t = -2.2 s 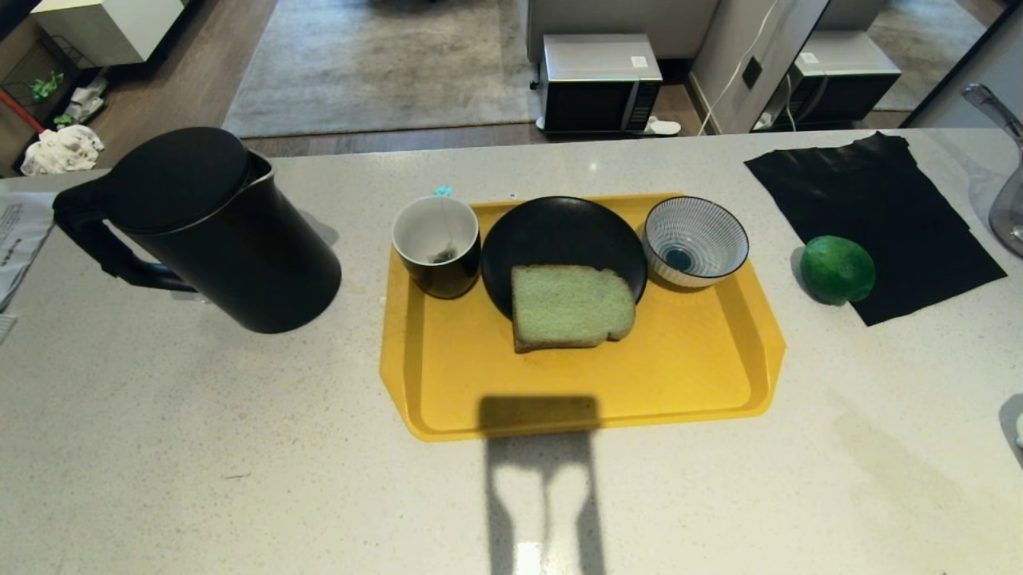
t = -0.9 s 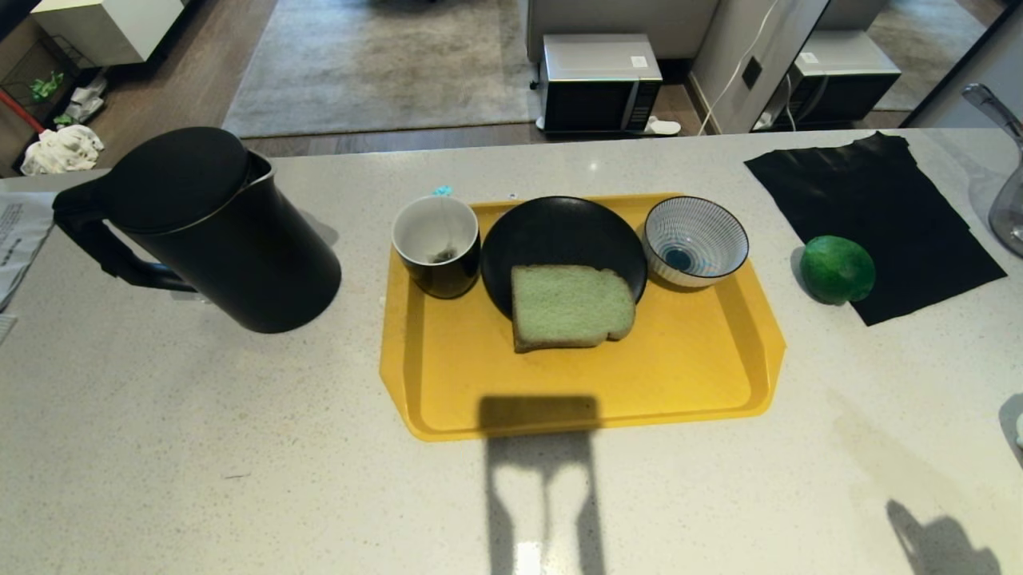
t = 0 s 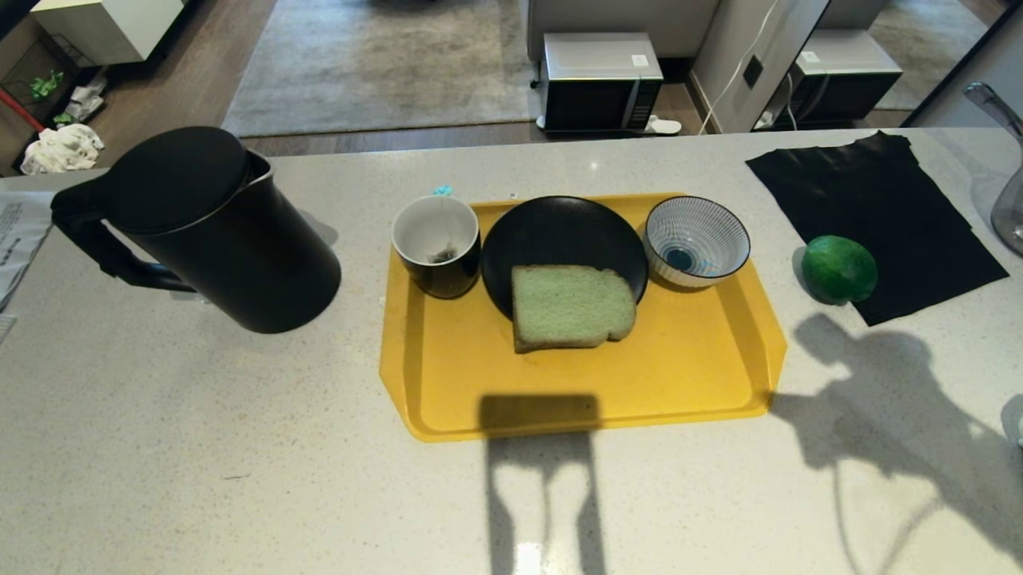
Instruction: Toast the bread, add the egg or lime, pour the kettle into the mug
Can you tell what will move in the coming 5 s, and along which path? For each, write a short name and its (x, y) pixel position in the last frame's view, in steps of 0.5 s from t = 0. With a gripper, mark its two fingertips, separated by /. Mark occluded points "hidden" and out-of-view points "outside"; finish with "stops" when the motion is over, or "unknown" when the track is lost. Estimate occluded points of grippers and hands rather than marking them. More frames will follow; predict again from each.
robot's right gripper: outside (883, 297)/(884, 298) (871, 443)/(873, 444) (849, 462)/(851, 463) (827, 440)/(851, 453) (781, 419)/(859, 463) (663, 357)/(755, 426) (590, 351)/(682, 418) (579, 322)/(659, 390) (594, 300)/(663, 368) (595, 288)/(658, 356)

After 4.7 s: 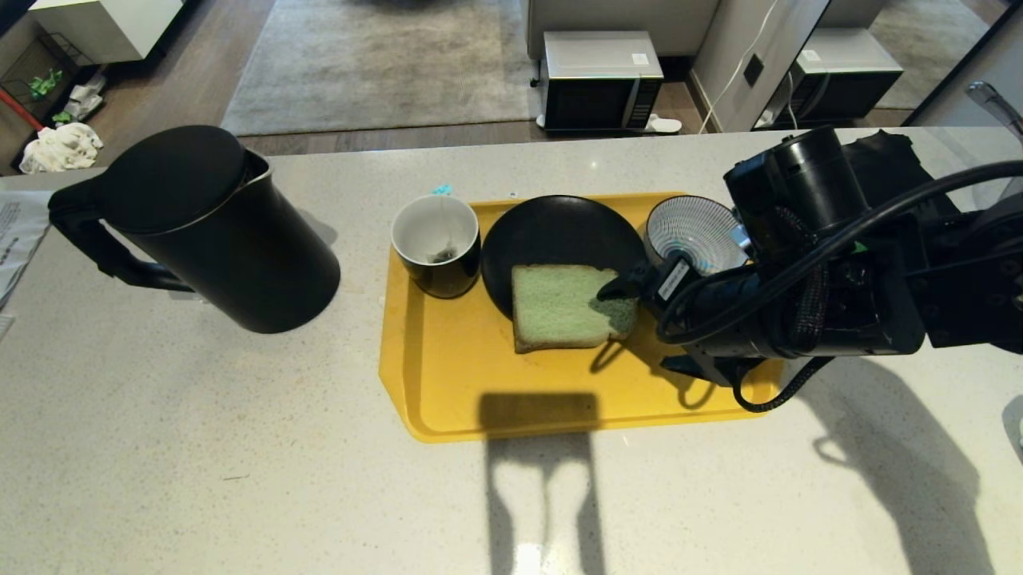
slice of green bread: (572, 307) (572, 307) (572, 307) (572, 307) (572, 307) (568, 300) (581, 301) (614, 296) (686, 266) (800, 211) (892, 198)
robot's right gripper: (598, 293)/(664, 361) (590, 287)/(652, 353) (588, 280)/(646, 345) (588, 269)/(645, 333) (595, 275)/(634, 321) (621, 300)/(622, 301) (638, 300)/(639, 302) (664, 276)/(665, 277) (755, 223)/(755, 225) (885, 160)/(886, 162) outside

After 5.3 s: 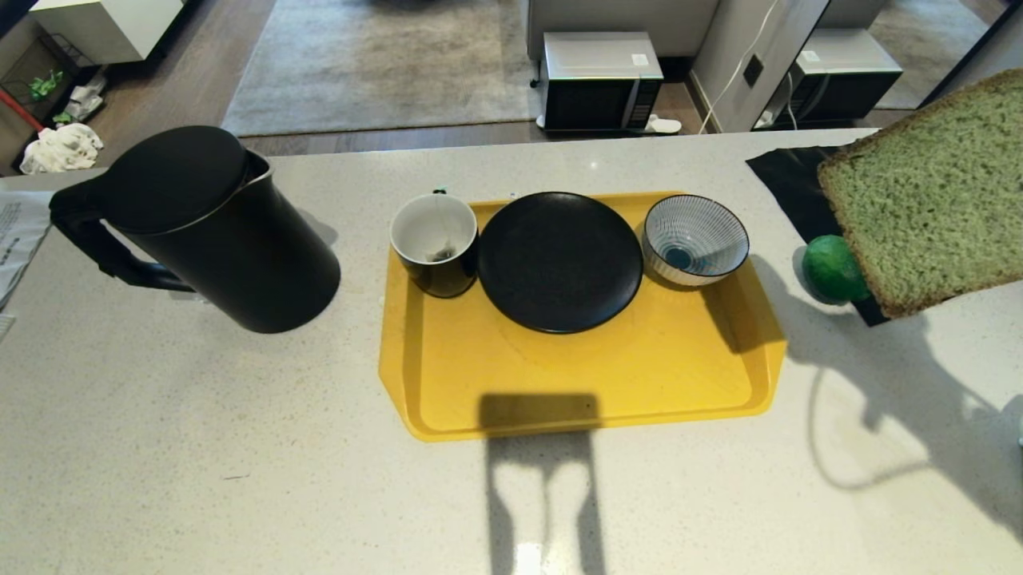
slice of green bread: (953, 192) (1002, 146) (1009, 132) (1011, 137) (1013, 141) (1012, 143) (1011, 151) (1013, 161) (1016, 172) (1018, 206) (1021, 248)

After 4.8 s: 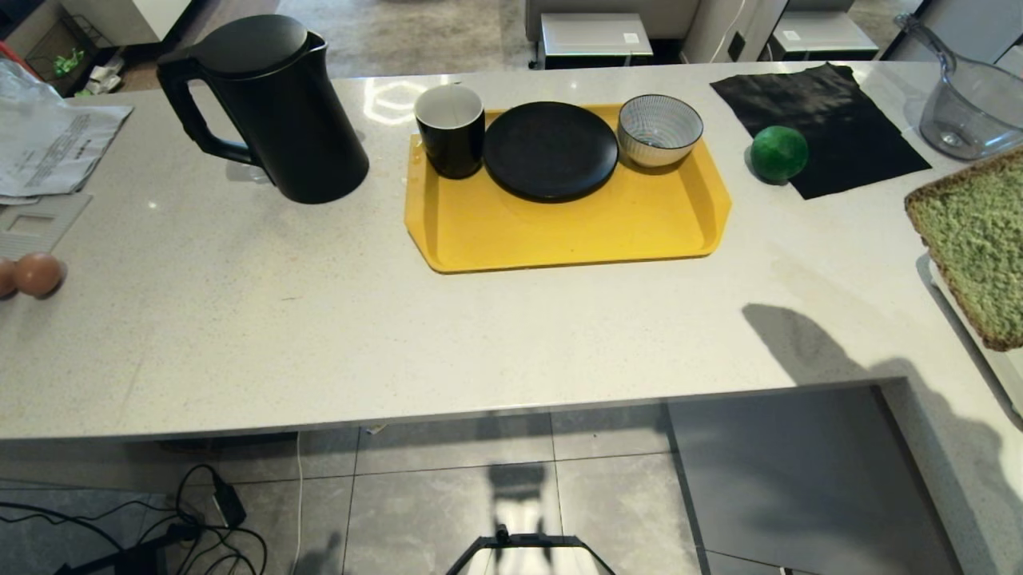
slice of green bread: (1020, 236) (1021, 254) (1021, 255) (1021, 255) (1021, 254) (1019, 266) (1014, 286) (1011, 286) (1009, 273) stops

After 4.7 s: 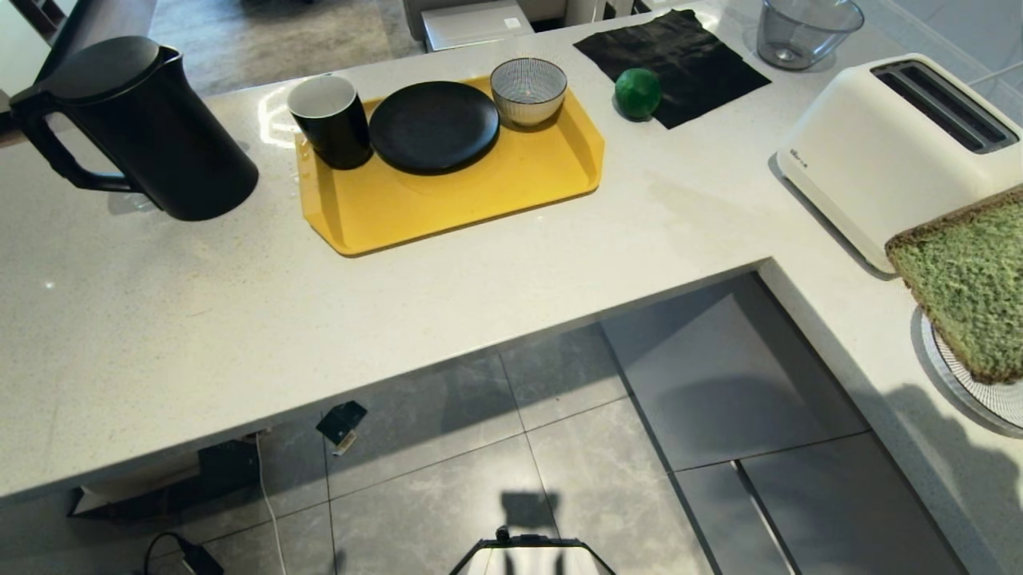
slice of green bread: (1009, 276) (1009, 276) (1007, 276) (1008, 275) (1013, 271) (1008, 268) (997, 264) (985, 261) (972, 157) (949, 64) (942, 58)

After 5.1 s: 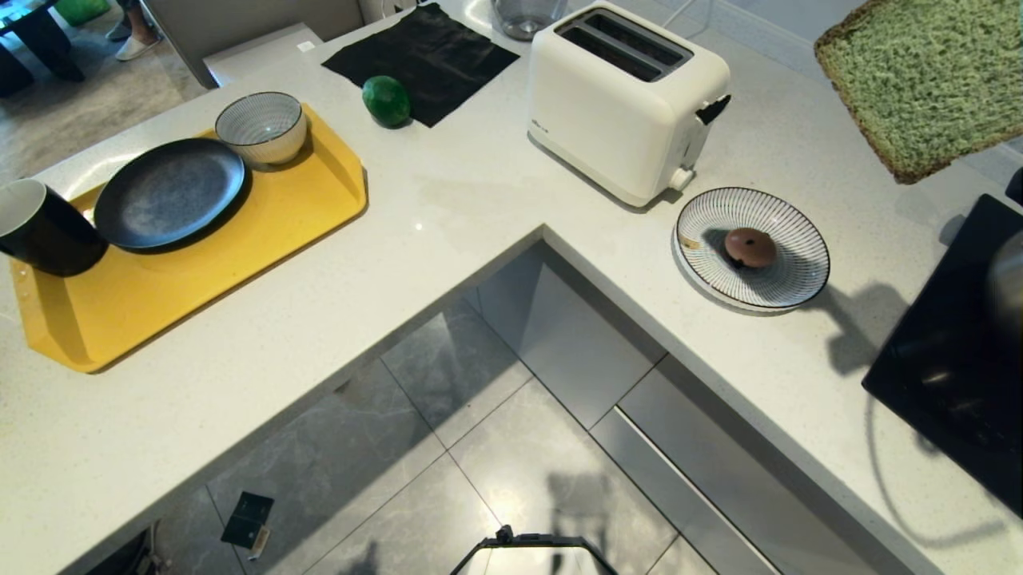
slice of green bread: (941, 59) (968, 55) (978, 67) (966, 67) (953, 66) (943, 59) (928, 46) (912, 32) (896, 18) (882, 19) (892, 22)

